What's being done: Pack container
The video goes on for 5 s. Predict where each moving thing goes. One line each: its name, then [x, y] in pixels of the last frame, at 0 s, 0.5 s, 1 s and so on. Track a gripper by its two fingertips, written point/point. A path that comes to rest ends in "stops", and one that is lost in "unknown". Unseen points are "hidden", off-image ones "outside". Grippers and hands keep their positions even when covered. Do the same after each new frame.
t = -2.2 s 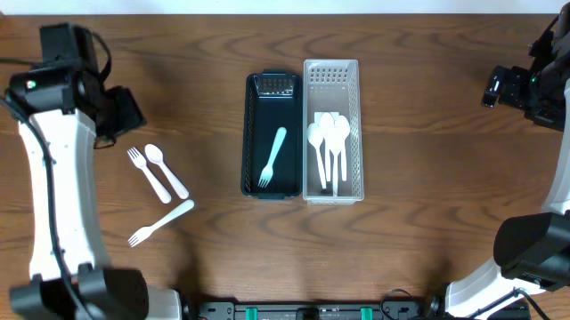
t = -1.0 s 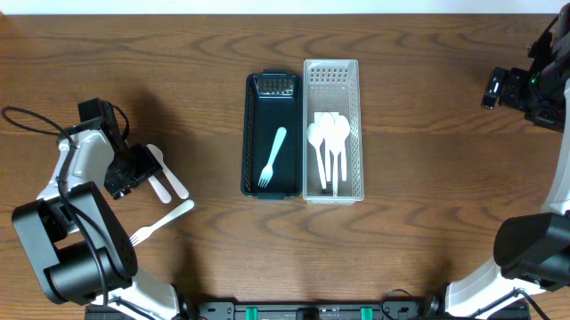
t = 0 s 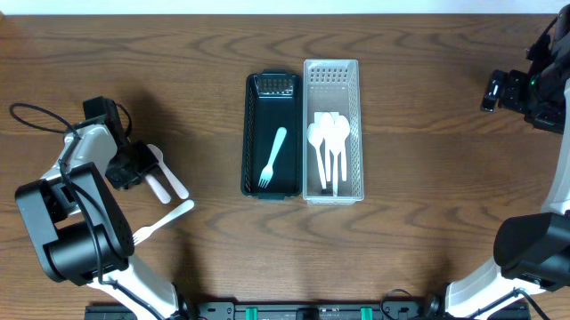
white plastic fork: [149, 174] [146, 174] [151, 152] [248, 138] [266, 150] [261, 146] stops
robot's left gripper: [140, 180]/[150, 173] [143, 174]/[145, 173] [148, 140]/[149, 139] [262, 122]/[264, 122] [259, 145]/[277, 146] [203, 97]/[230, 99] [121, 147]/[145, 134] [151, 160]/[172, 147] [157, 170]/[177, 157] [159, 170]/[174, 160] [164, 167]/[170, 163]

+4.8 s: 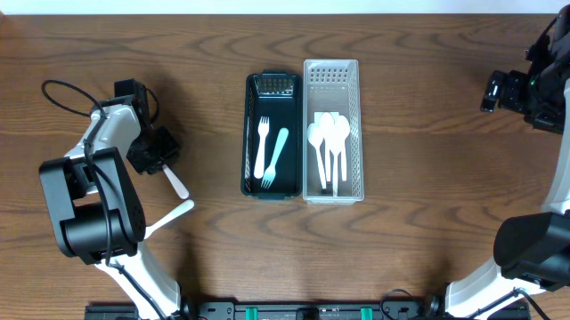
white plastic spoon: [166, 170] [169, 168] [217, 147] [266, 135] [270, 154] stops
robot's left gripper: [163, 168]/[171, 162] [166, 166]/[169, 164] [175, 151]/[178, 150] [269, 119]/[272, 119] [265, 141]/[280, 144] [217, 121]/[236, 124] [116, 171]/[136, 165] [141, 201]/[161, 194] [132, 176]/[168, 176] [167, 261]/[167, 223] [163, 258]/[144, 229]

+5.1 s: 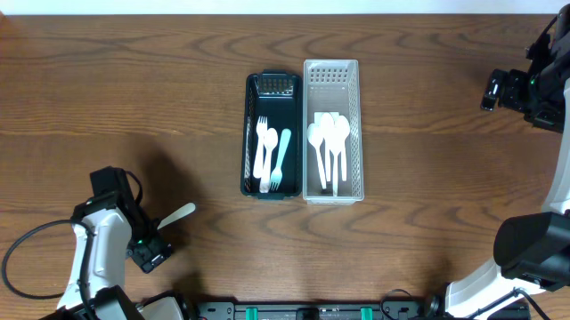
white plastic fork: [162, 224] [169, 224] [174, 224] [174, 224] [174, 224] [173, 219] [173, 215] [176, 214] [176, 214] [178, 217] [170, 206]
robot's left gripper: [162, 258]/[141, 230] [158, 263]/[139, 238] [151, 254]/[137, 228] [154, 247]/[144, 221] [154, 246]/[147, 221] [152, 237]/[148, 223] [150, 225]/[148, 218] [150, 219]/[150, 218] [151, 216]/[151, 216] [153, 214]/[153, 213] [151, 195]/[151, 195]

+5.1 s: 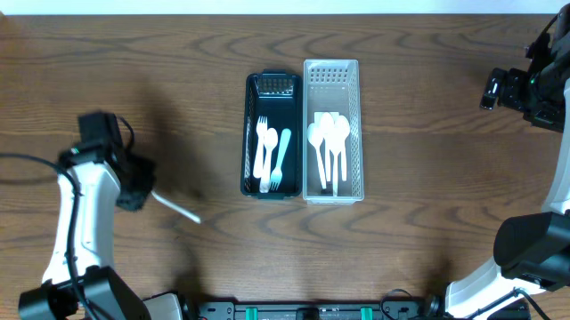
white plastic fork: [167, 203] [229, 155] [266, 147] [277, 152] stops
robot's left gripper: [146, 186]/[147, 185] [221, 100]/[222, 100] [284, 115]/[285, 115] [267, 121]/[279, 122] [238, 97]/[268, 99] [126, 52]/[175, 38] [90, 26]/[144, 18] [119, 94]/[169, 88] [133, 142]/[183, 138] [127, 143]/[180, 139] [140, 166]/[189, 164]
robot's right gripper: [483, 104]/[532, 121] [484, 102]/[533, 119] [484, 102]/[533, 119] [483, 104]/[532, 121] [482, 78]/[531, 93] outside [413, 5]/[461, 11] [466, 61]/[515, 78] [452, 122]/[499, 136] [442, 143]/[488, 156] [431, 183]/[475, 194]

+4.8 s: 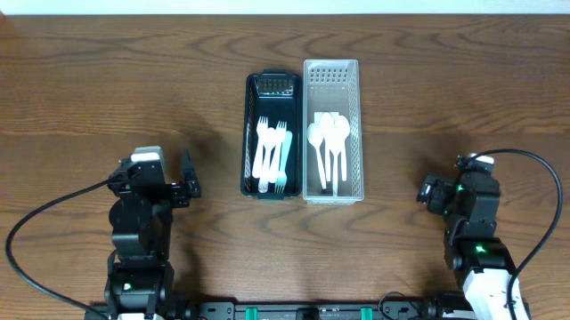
robot's left gripper: [135, 155]/[185, 151] [149, 193]/[195, 191] [150, 201]/[196, 199] [150, 201]/[196, 199] [150, 201]/[196, 199] [150, 201]/[196, 199] [150, 201]/[196, 199] [139, 202]/[189, 200] [141, 174]/[192, 174] [156, 178]/[204, 182] [156, 178]/[204, 182]
robot's right gripper: [433, 171]/[477, 183] [426, 195]/[471, 204] [437, 177]/[487, 184] [419, 175]/[469, 174] [414, 179]/[462, 177] stops

